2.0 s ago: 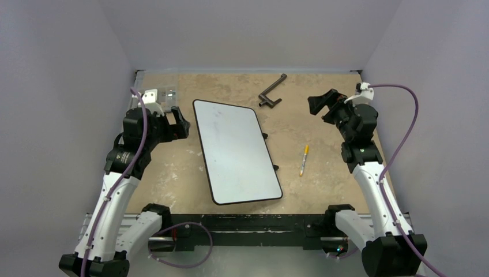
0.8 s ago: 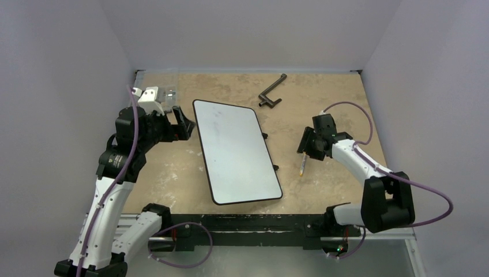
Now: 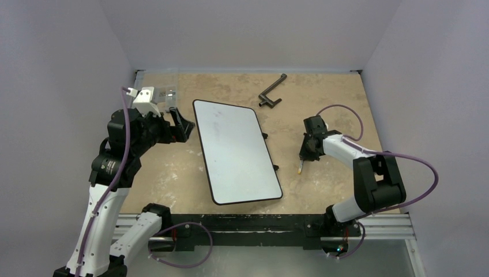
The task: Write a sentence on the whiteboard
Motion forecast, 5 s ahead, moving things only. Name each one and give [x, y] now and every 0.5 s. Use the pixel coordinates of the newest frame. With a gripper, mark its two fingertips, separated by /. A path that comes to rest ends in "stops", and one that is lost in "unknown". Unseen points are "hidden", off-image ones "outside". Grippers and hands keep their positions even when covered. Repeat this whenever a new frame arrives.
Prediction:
white marker: [303, 160] [283, 137] [264, 140] [245, 142] [242, 142] [241, 142] [240, 142] [239, 141] [240, 134] [243, 117] [250, 101]
yellow marker cap: hidden [281, 124] [258, 129] [234, 134] [232, 135] [230, 135] [229, 134] [229, 133] [229, 127] [230, 112] [231, 97]
robot's left gripper: [170, 122]/[193, 123] [197, 119]/[213, 125] [216, 126]/[227, 130] [224, 129]/[231, 131] [226, 130]/[231, 131] [227, 131]/[231, 132] [227, 131]/[231, 132] [229, 133]/[231, 133] [230, 133]/[231, 133] [230, 119]/[231, 120] [231, 99]/[231, 100]
robot's right gripper: [303, 158]/[304, 158] [282, 133]/[283, 132] [257, 136]/[257, 135] [243, 140]/[244, 139] [238, 140]/[239, 139] [238, 140]/[239, 139] [237, 141]/[238, 140] [237, 140]/[238, 139] [232, 147]/[245, 128] [258, 114]/[280, 101] [248, 112]/[257, 100]

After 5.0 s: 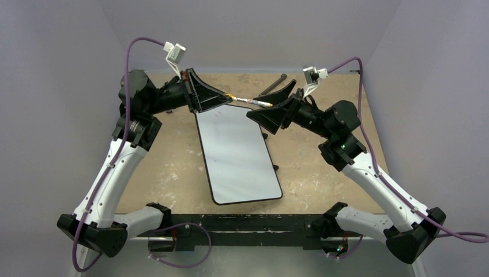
white marker: [251, 101] [249, 101] [248, 101] [247, 102] [247, 103] [246, 104] [246, 104] [245, 107] [243, 105] [240, 98] [238, 95]
yellow marker cap: [231, 96] [230, 97] [228, 97] [228, 98] [227, 98] [226, 99] [226, 100] [226, 102] [223, 100] [219, 94] [217, 91]
robot's left gripper: [230, 96]/[231, 97] [229, 93]/[229, 94] [229, 96]/[229, 97] [229, 98]/[229, 98] [229, 97]/[229, 98] [228, 98]/[228, 99] [227, 100]/[228, 101] [225, 101]/[225, 102] [224, 102]/[224, 102] [217, 92]/[218, 92] [217, 91]/[217, 91]
robot's right gripper: [248, 112]/[253, 99] [243, 105]/[242, 99] [243, 103]/[242, 99] [241, 103]/[240, 100] [242, 102]/[241, 99] [239, 101]/[239, 100] [239, 102]/[238, 101] [240, 105]/[240, 104] [242, 106]/[242, 105] [246, 106]/[245, 100] [243, 103]/[242, 99]

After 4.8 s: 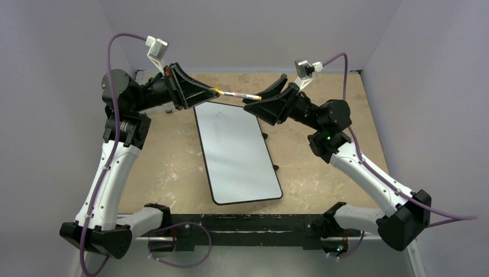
white marker: [238, 95] [238, 96] [239, 97] [239, 98] [239, 99] [241, 102] [244, 99] [252, 92] [260, 96] [267, 107] [272, 110]
yellow marker cap: [217, 91] [218, 92] [218, 93] [218, 94] [219, 95] [220, 97] [208, 89] [194, 83] hidden hidden hidden
robot's left gripper: [217, 91]/[217, 91] [217, 92]/[217, 93] [218, 94]/[218, 95] [219, 94]/[219, 95] [219, 94]/[219, 95] [219, 95]/[219, 96] [220, 96]/[219, 98] [202, 81]/[202, 82] [180, 104]/[181, 104] [177, 152]/[178, 150] [176, 154]/[178, 152]
robot's right gripper: [245, 105]/[244, 99] [242, 102]/[241, 97] [239, 101]/[238, 98] [238, 100]/[236, 98] [236, 98]/[236, 97] [239, 98]/[239, 97] [241, 100]/[241, 100] [253, 95]/[252, 95] [263, 94]/[264, 94] [270, 107]/[272, 107] [274, 111]/[276, 110]

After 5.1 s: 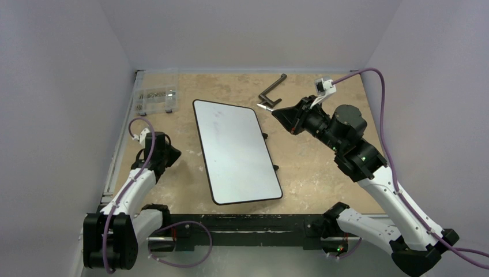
white marker: [273, 110] [274, 113] [279, 112] [282, 114] [282, 114] [282, 114] [284, 114] [288, 118] [288, 118] [285, 118] [280, 123]
black-framed whiteboard: [236, 152] [236, 152] [236, 152] [236, 152] [236, 152] [238, 152] [249, 149] [263, 143] stops
robot's left gripper: [175, 155]/[178, 152] [164, 152]/[175, 140] [174, 133]/[182, 128] [192, 133]/[197, 131] [195, 132]/[198, 131] [203, 127]/[204, 126] [225, 114]/[226, 113] [252, 100]/[254, 99] [254, 96]/[260, 95] [228, 103]/[234, 103] [225, 121]/[229, 120]
robot's right gripper: [275, 110]/[276, 110] [276, 112]/[278, 111] [279, 111]/[281, 111] [283, 113]/[285, 112] [283, 113]/[285, 112] [283, 113]/[285, 112] [285, 114]/[287, 113] [289, 116]/[291, 115] [289, 117]/[291, 116] [288, 117]/[290, 117] [281, 120]/[282, 119]

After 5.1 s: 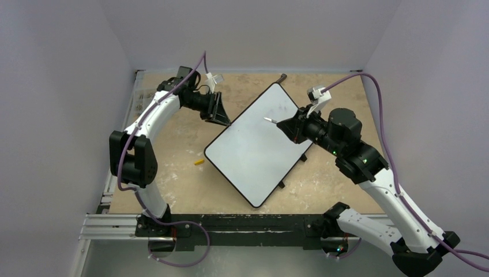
white marker: [279, 124] [274, 130] [270, 135] [257, 145] [248, 148] [243, 151] [238, 151] [238, 147] [244, 153] [244, 154] [238, 147]
robot's left gripper: [228, 124]/[231, 123] [231, 128]/[234, 127] [234, 129]/[234, 129] stops
robot's right gripper: [279, 122]/[281, 121] [279, 122]/[281, 122] [270, 134]/[272, 133] [251, 147]/[252, 145] [244, 148]/[245, 146] [241, 149]/[242, 148] [236, 149]/[237, 147] [236, 146]/[237, 144] [244, 154]/[245, 153] [245, 156]/[246, 154] [236, 146]/[237, 144]

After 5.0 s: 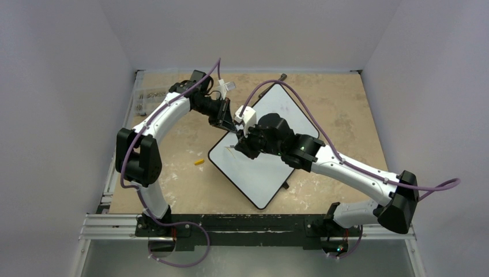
white marker: [238, 147] [239, 143] [241, 141] [245, 146] [244, 148] [244, 144] [251, 139] [249, 140] [248, 145] [251, 146] [251, 140]
robot's right gripper: [236, 146]/[237, 144] [235, 144]/[236, 143] [239, 140]/[240, 139] [243, 147]/[244, 145] [240, 148]/[241, 147] [243, 139]/[245, 138] [249, 137]/[251, 136] [247, 140]/[249, 139] [246, 145]/[247, 143] [251, 148]/[253, 147] [248, 139]/[249, 138]

